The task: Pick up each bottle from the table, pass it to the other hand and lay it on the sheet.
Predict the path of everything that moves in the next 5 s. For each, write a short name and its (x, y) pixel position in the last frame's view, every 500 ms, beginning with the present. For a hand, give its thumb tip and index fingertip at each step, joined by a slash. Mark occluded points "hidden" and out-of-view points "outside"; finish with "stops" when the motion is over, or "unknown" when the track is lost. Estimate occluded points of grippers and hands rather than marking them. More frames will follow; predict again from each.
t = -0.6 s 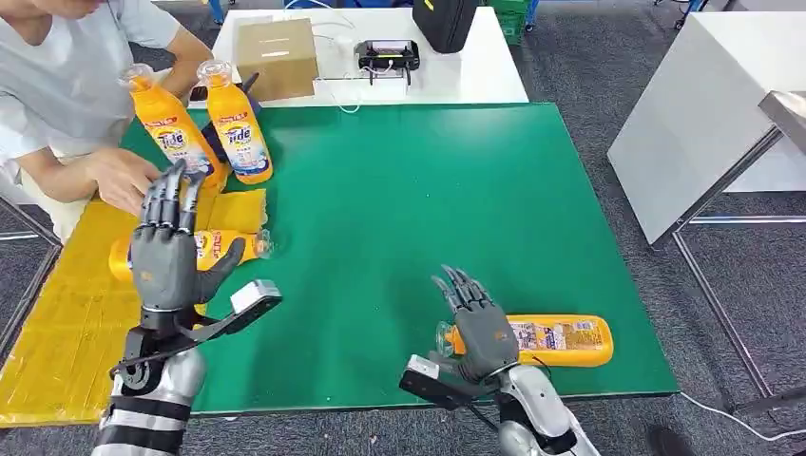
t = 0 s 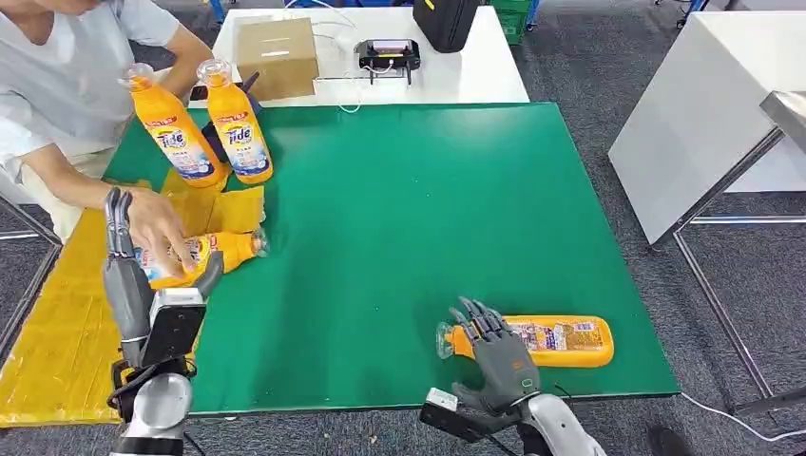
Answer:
orange Tide detergent bottle: (529, 340) (526, 336) (523, 331) (512, 322) (488, 306) (465, 286) (447, 257) (402, 250) (339, 279) (317, 292) (316, 292)
orange Tide detergent bottle: (196, 256) (160, 199) (123, 141) (106, 110) (120, 117) (131, 122) stops
left robot hand: (218, 253)/(127, 193) (230, 263)/(143, 201) (242, 273)/(159, 209) (258, 282)/(181, 216) (278, 292)/(210, 221) (302, 304)/(245, 228) (338, 328)/(296, 249) (361, 341)/(327, 259) (358, 332)/(322, 247) (352, 326)/(332, 248) (351, 323)/(338, 256)
right robot hand: (455, 387)/(452, 310) (477, 374)/(488, 301) (500, 362)/(524, 292) (511, 349)/(538, 284) (503, 338)/(520, 275) (490, 324)/(502, 266) (450, 299)/(484, 254) (400, 296)/(436, 254) (361, 326)/(373, 273) (352, 339)/(349, 281) (351, 340)/(345, 278)
human hand on the left: (184, 234)/(194, 267) (143, 176)/(157, 202) (103, 117)/(119, 137) (82, 79)/(97, 89) (91, 72)/(97, 67) (98, 67)/(97, 49) outside outside outside outside outside

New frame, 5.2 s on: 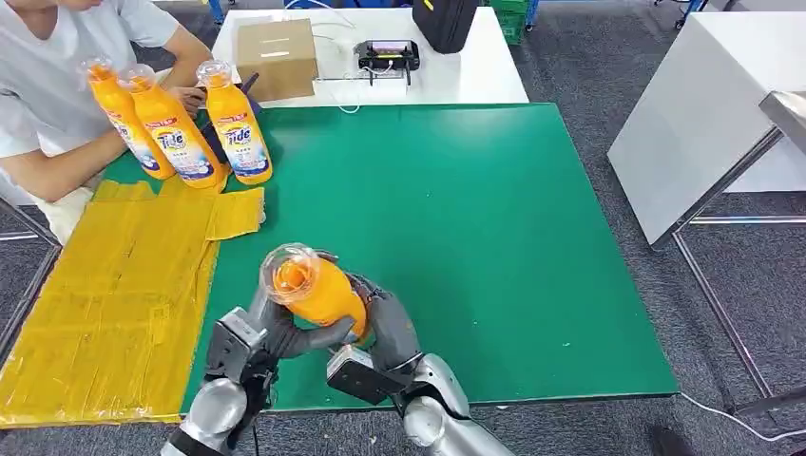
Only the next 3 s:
orange Tide detergent bottle: (316, 291) (264, 284) (212, 277) (168, 272) (163, 266) (164, 255) (161, 257)
left robot hand: (351, 321)/(336, 258) (305, 304)/(289, 251) (260, 286)/(243, 245) (221, 273)/(203, 240) (227, 269)/(204, 225) (258, 269)/(226, 207) (278, 286)/(243, 214)
right robot hand: (351, 340)/(345, 276) (386, 310)/(404, 249) (422, 281)/(463, 223) (444, 256)/(508, 202) (430, 257)/(503, 205) (445, 282)/(521, 224) (465, 312)/(545, 244)

